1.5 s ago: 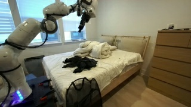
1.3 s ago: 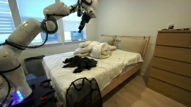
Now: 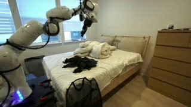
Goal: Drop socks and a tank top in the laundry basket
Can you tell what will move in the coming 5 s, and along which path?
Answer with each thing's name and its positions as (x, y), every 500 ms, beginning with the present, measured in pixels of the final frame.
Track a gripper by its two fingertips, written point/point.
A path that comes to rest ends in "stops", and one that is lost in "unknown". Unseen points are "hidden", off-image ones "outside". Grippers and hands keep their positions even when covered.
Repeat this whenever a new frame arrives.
gripper: (82, 34)/(82, 37) (83, 37)/(83, 39) (87, 42)/(86, 43) (80, 49)/(78, 49) (76, 50)/(73, 50) (76, 51)/(72, 51) (77, 51)/(72, 51) (79, 56)/(76, 55) (79, 60)/(76, 59) (78, 61)/(75, 59) (79, 63)/(75, 61)

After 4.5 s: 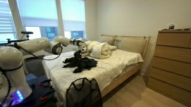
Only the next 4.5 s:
black tank top: (78, 64) (78, 64) (78, 64) (78, 64) (78, 64) (78, 63) (78, 61) (77, 59) (77, 55) (77, 52)
gripper: (78, 61)/(75, 59) (79, 62)/(75, 61) (79, 63)/(75, 62) (78, 64)/(76, 62) (78, 63)/(77, 63) (78, 62)/(78, 62) (75, 52)/(75, 52) (74, 43)/(74, 43) (73, 37)/(73, 37) (74, 32)/(74, 32)

